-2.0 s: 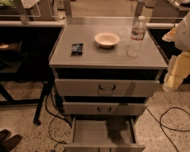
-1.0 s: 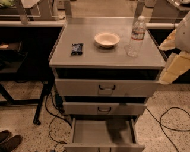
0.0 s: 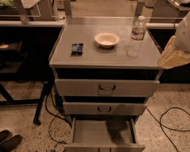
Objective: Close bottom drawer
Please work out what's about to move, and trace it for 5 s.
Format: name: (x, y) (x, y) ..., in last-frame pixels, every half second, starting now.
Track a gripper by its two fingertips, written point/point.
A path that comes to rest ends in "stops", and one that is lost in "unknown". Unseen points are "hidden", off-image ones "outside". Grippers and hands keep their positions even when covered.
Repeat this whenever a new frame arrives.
robot gripper with yellow fingers: (160, 65)/(159, 62) (166, 77)/(164, 73) (171, 88)/(170, 85) (168, 104)/(167, 101) (167, 107)/(165, 103) (155, 121)/(154, 118) (149, 130)/(148, 127) (145, 136)/(145, 133) (141, 146)/(140, 143) (138, 150)/(138, 148) (137, 151)/(137, 150)

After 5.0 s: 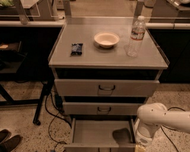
robot gripper with yellow fingers: (137, 151)/(137, 150) (135, 151)/(135, 151) (132, 151)/(132, 151) (130, 151)/(130, 151) (129, 151)/(129, 151) (126, 151)/(126, 151) (125, 151)/(126, 151) (124, 151)/(124, 150) (123, 151)/(124, 150) (122, 151)/(124, 148) (122, 151)/(124, 148)

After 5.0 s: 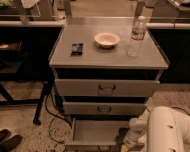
grey drawer with black handle: (104, 133) (104, 133) (104, 131) (104, 128) stops
robot gripper with yellow fingers: (122, 151)/(124, 148) (122, 151)/(124, 148) (120, 151)/(123, 144) (118, 151)/(123, 140) (118, 151)/(123, 140) (121, 151)/(123, 146) (122, 151)/(123, 148) (121, 149)/(122, 146) (120, 145)/(121, 143) (120, 145)/(121, 143) (119, 147)/(120, 141)

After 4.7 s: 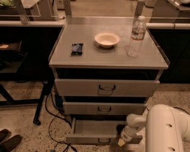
grey drawer with black handle: (104, 127) (104, 127) (103, 124) (103, 121) stops
robot gripper with yellow fingers: (120, 145)/(121, 142) (118, 148)/(120, 140) (116, 150)/(120, 136) (115, 151)/(120, 132) (118, 148)/(120, 137) (120, 146)/(120, 141) (119, 143)/(120, 140) (118, 140)/(119, 138) (117, 137)/(117, 135) stops

